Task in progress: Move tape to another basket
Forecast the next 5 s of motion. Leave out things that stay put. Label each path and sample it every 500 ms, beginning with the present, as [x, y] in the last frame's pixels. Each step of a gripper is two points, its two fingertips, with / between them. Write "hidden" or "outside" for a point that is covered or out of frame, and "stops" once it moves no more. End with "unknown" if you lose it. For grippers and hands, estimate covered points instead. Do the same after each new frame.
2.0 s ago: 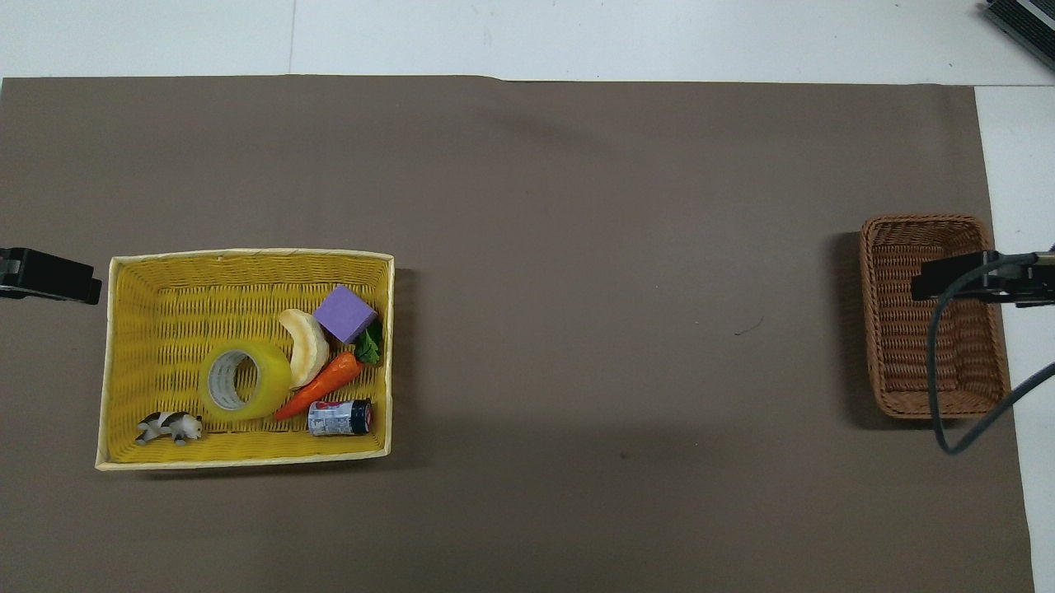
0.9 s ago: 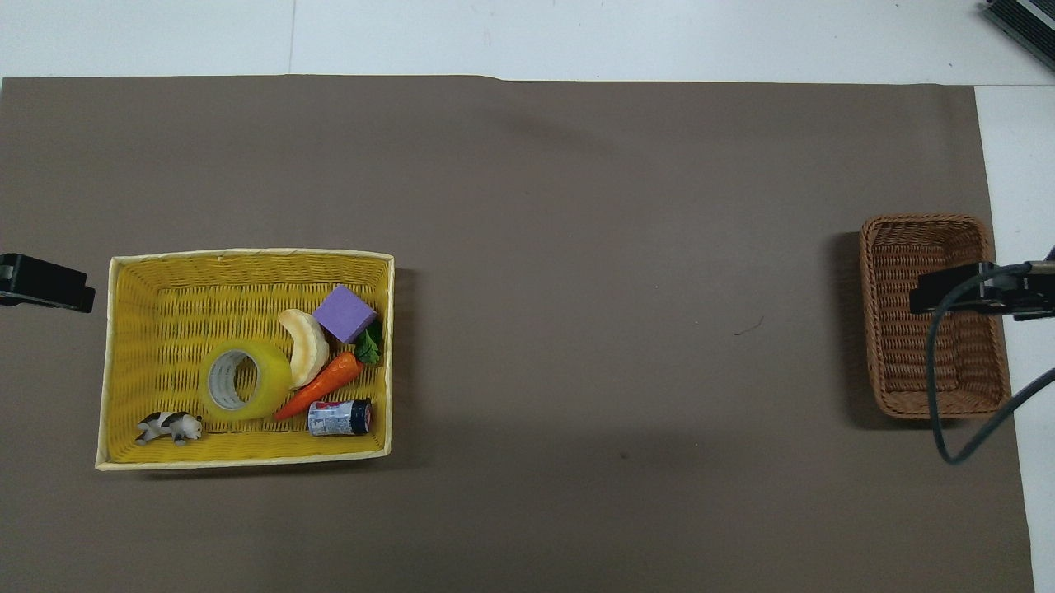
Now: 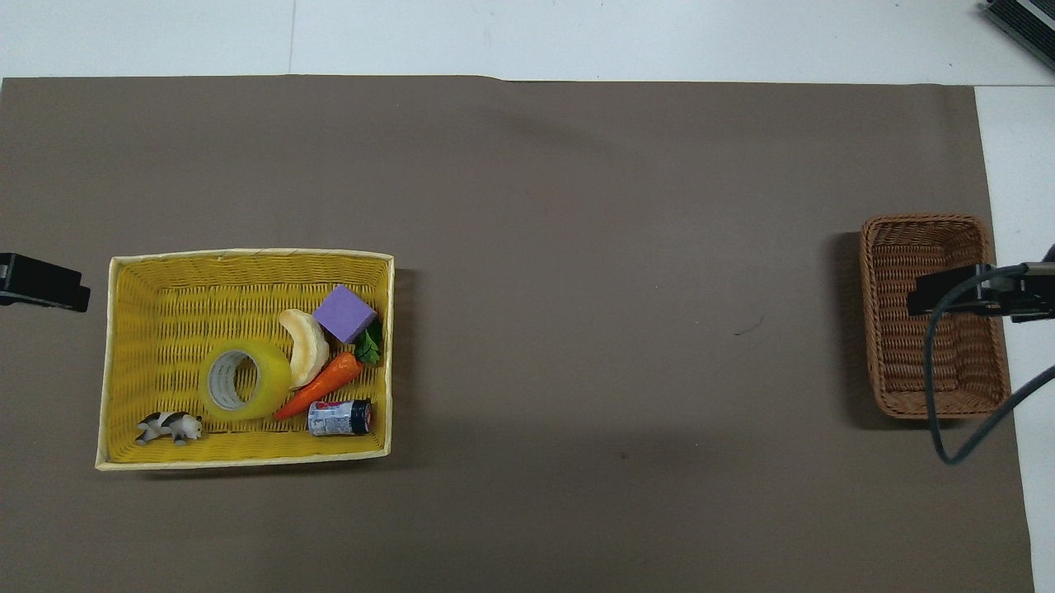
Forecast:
yellow tape roll: [246, 379] [246, 379] [246, 379] [246, 379] [246, 379] [246, 379] [245, 379] [217, 364] [219, 337] [301, 320] [428, 326]
robot's left gripper: [65, 296]/outside [55, 297]/outside [55, 298]/outside [80, 302]/outside [148, 310]/[71, 310] [194, 341]/[133, 337] [236, 373]/[194, 371] [195, 366]/[182, 366] [166, 326]/[152, 328] [283, 321]/[268, 325] [408, 336]/[393, 343]
robot's right gripper: [1019, 310]/[920, 304] [1019, 310]/[920, 304] [1019, 310]/[920, 304] [1019, 310]/[920, 304] [1018, 310]/[920, 304] [1017, 311]/[919, 305] [1017, 311]/[919, 305] [1017, 311]/[919, 305] [1009, 312]/[913, 306] [942, 324]/[851, 323] [798, 346]/[730, 338]

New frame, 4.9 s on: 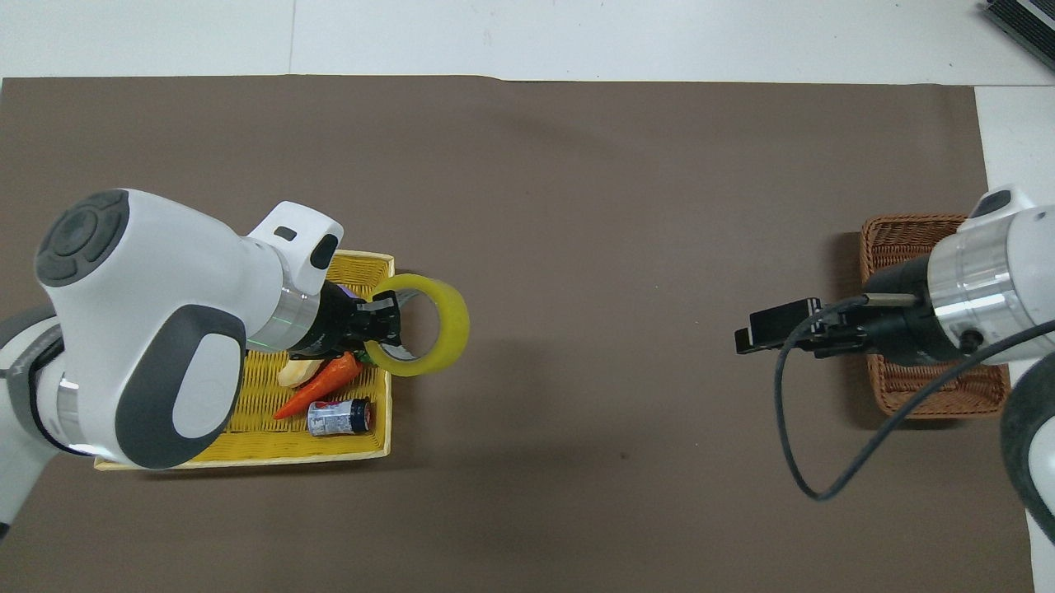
yellow tape roll: [415, 324] [498, 335] [579, 349] [598, 350] [632, 361] [638, 373] [651, 352] [685, 322] [723, 318] [903, 323] [951, 287]
robot's left gripper: [393, 335]/[378, 341] [479, 349]/[464, 357] [556, 360]/[541, 368] [596, 361]/[579, 368] [605, 383]/[587, 389] [611, 372]/[593, 378] [620, 360]/[603, 366] [640, 328]/[579, 353] [492, 282]/[421, 323] [286, 247]/[211, 269] [153, 272]/[59, 270]
robot's right gripper: [818, 346]/[745, 342] [719, 334]/[670, 310] [667, 339]/[627, 316] [670, 338]/[631, 320] [696, 337]/[662, 314] [687, 343]/[651, 324] [678, 345]/[654, 338] [688, 340]/[686, 340] [786, 329]/[786, 329] [916, 333]/[916, 333] [954, 295]/[954, 295]

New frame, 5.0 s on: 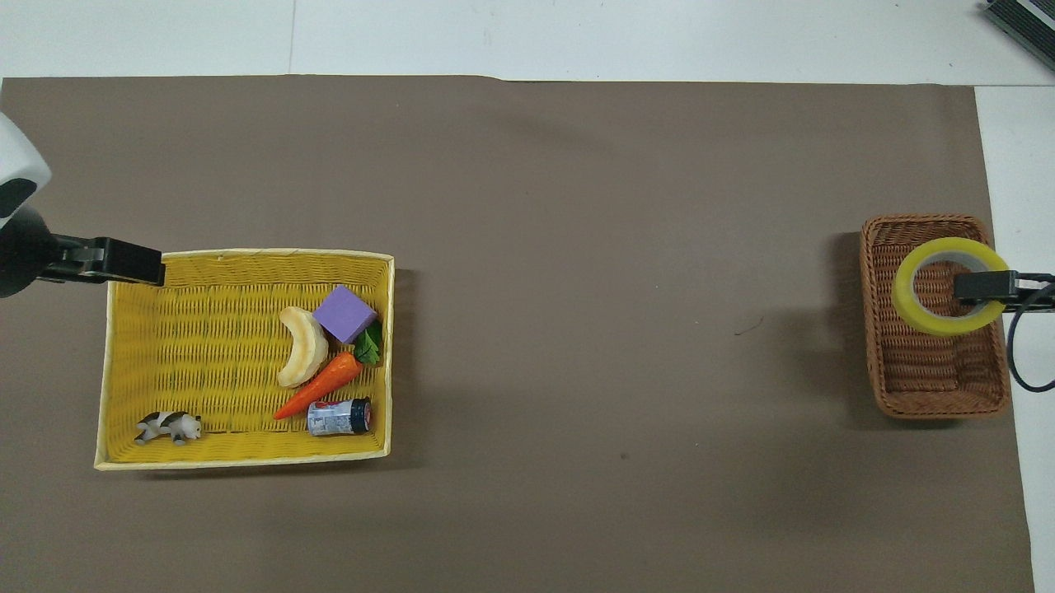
yellow tape roll: [951, 287] [953, 315] [948, 319] [948, 321] [953, 316] stops
robot's left gripper: [152, 272]/[59, 270] [125, 286]/[26, 283] [126, 287]/[26, 284] [102, 278]/[2, 277] [89, 276]/outside stops
robot's right gripper: [954, 295]/[954, 295] [959, 322]/[959, 322] [969, 323]/[955, 323] [994, 316]/[955, 317] [1018, 256]/[972, 263] [1010, 214]/[940, 218] [951, 227]/[873, 219] [981, 272]/[894, 257] [963, 307]/[867, 290] [987, 318]/[889, 298] [1021, 320]/[921, 305]

